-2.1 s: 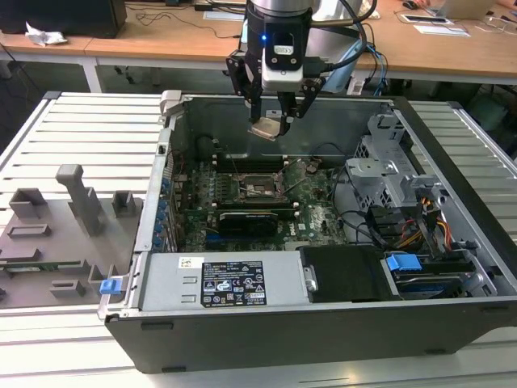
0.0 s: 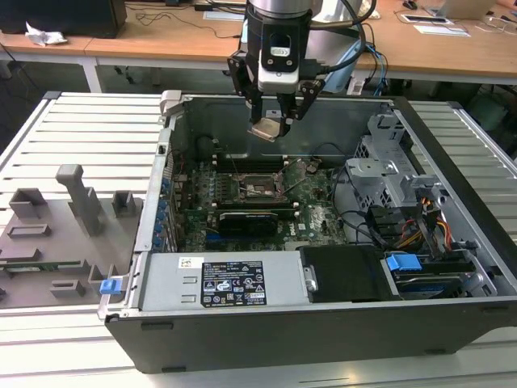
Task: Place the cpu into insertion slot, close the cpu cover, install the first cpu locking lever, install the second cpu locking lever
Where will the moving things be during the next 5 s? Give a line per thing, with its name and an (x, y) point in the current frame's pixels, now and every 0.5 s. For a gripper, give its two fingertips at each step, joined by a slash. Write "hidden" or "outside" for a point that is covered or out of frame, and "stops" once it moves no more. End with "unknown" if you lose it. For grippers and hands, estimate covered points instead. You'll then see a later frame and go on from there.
gripper: (282, 136)/(258, 126) (282, 137)/(258, 126) (282, 137)/(258, 126) (282, 137)/(259, 126) (282, 138)/(260, 127) (282, 142)/(262, 128) (281, 145)/(265, 130) (281, 147)/(267, 131) (281, 149)/(269, 132) stops

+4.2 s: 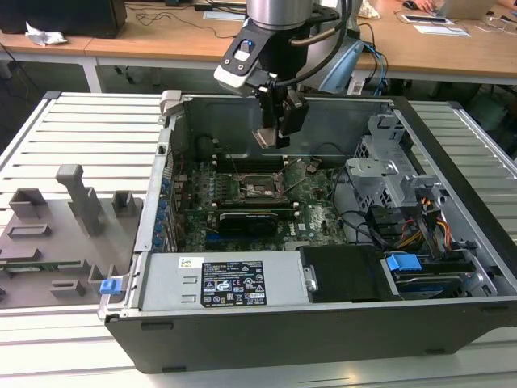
silver cpu chip: (268, 137) (269, 138) (269, 139) (270, 140) (271, 141) (271, 142) (272, 143) (272, 144) stops
gripper: (280, 149)/(270, 132) (280, 150)/(271, 133) (279, 151)/(272, 134) (279, 152)/(273, 135) (278, 154)/(275, 136) (277, 154)/(275, 137) (277, 155)/(276, 137) (276, 156)/(277, 139) (275, 157)/(278, 140) stops

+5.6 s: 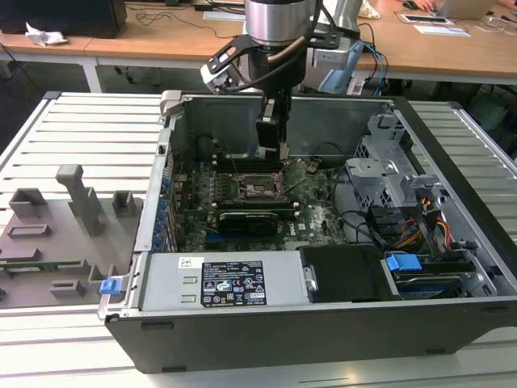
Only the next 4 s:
silver cpu chip: (272, 150) (272, 153) (271, 157) (271, 161) (270, 163) (270, 165) (269, 169) (268, 172) (267, 174)
gripper: (273, 163)/(279, 146) (274, 167)/(276, 149) (275, 171)/(274, 153) (274, 174)/(273, 156) (274, 175)/(273, 158) (274, 177)/(273, 159) (274, 181)/(271, 163) (272, 185)/(270, 168) (270, 186)/(268, 169)

